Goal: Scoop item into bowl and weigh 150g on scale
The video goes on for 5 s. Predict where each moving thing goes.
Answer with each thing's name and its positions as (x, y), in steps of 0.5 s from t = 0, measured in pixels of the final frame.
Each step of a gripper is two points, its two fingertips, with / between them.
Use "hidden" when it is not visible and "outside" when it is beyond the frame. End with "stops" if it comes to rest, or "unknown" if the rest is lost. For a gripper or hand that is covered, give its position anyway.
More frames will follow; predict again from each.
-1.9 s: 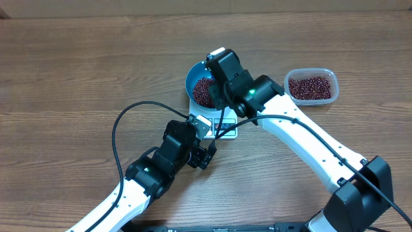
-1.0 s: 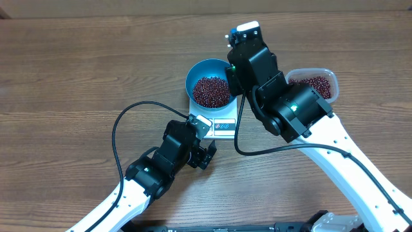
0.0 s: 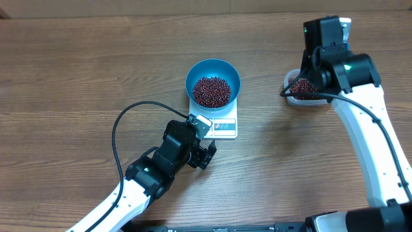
blue plastic scoop: (339, 48) hidden hidden hidden hidden hidden (308, 92) (306, 88) (315, 89) (308, 84) (296, 73)
robot's right gripper: (327, 62)/(327, 62) (316, 74)/(316, 74) (312, 79)/(312, 79) (308, 81)/(308, 81) (314, 82)/(314, 82) (312, 85)/(312, 85) (300, 88)/(300, 88) (303, 85)/(303, 85) (315, 85)/(315, 85) (316, 83)/(316, 83) (322, 76)/(322, 76)

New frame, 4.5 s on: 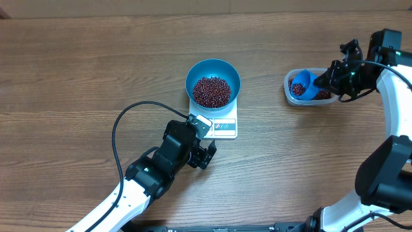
blue plastic scoop: (308, 84) (296, 73) (285, 62) (269, 55) (235, 65) (234, 67) (237, 69) (232, 71) stops
robot's right gripper: (316, 83)/(316, 83) (322, 76)/(322, 76) (320, 62)/(320, 62) (277, 56)/(277, 56) (241, 67)/(241, 67) (242, 71)/(242, 71) (233, 76)/(233, 76) stops

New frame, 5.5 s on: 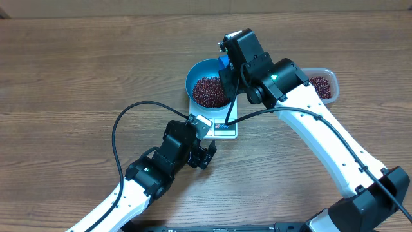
blue plastic scoop: (231, 69) (229, 72) (223, 77) (224, 77) (226, 76) (227, 76) (228, 75) (229, 75) (230, 74) stops

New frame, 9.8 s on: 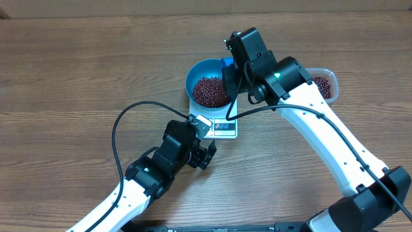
blue plastic scoop: (234, 72) (233, 72) (231, 73) (231, 73) (236, 68) (277, 71) (317, 74) (332, 78) (330, 81) (326, 80) (314, 84)
robot's right gripper: (234, 76)/(234, 76) (235, 76)/(235, 76) (231, 77)/(231, 77) (231, 77)/(231, 77) (242, 68)/(242, 68) (302, 59)/(302, 59) (329, 68)/(329, 68) (333, 72)/(333, 72) (330, 75)/(330, 75) (323, 73)/(323, 73) (316, 75)/(316, 76)

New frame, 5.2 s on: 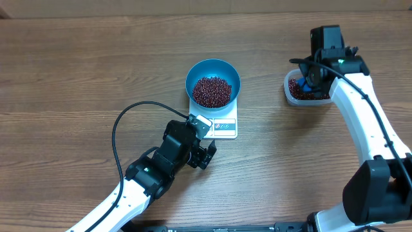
robot's right gripper: (313, 77)/(313, 77) (302, 75)/(312, 95) (303, 73)/(324, 98) (299, 63)/(321, 88) (292, 70)/(313, 95) (289, 79)/(310, 103) (296, 92)/(321, 115) (312, 97)/(349, 111) (320, 97)/(360, 110) stops

